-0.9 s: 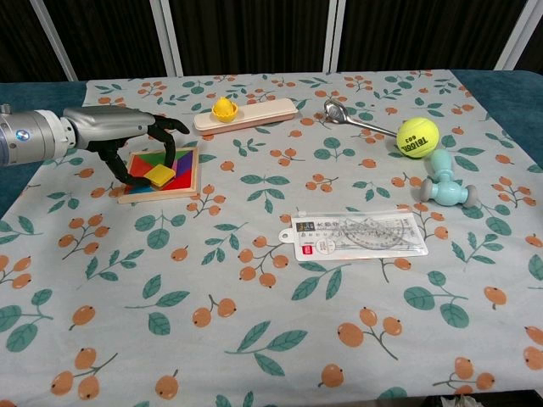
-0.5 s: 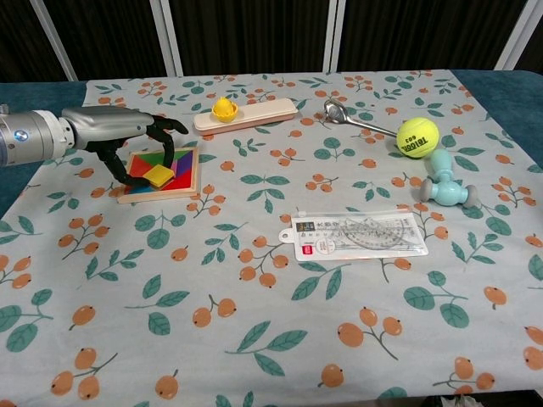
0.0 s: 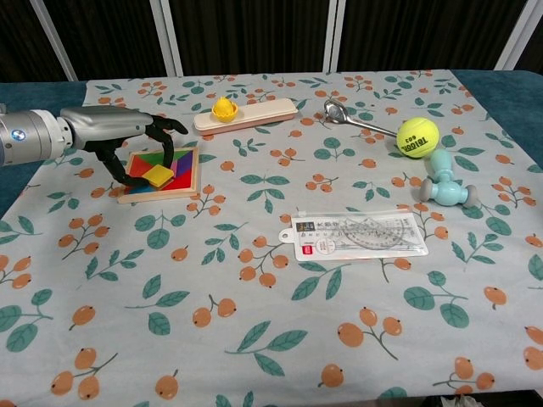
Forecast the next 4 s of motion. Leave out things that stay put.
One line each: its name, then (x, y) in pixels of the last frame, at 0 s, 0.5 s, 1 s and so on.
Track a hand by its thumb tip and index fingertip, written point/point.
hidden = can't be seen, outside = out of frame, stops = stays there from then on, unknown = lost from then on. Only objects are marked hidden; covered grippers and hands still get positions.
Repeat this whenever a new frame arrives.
five-fingered robot hand: (147, 182)/(167, 166) (147, 186)/(171, 165) (146, 173)/(176, 148) (156, 170)/(182, 148) (152, 174)/(174, 167) (148, 178)/(168, 177) (148, 181)/(167, 181) (144, 179)/(163, 180) (135, 151)/(157, 110)

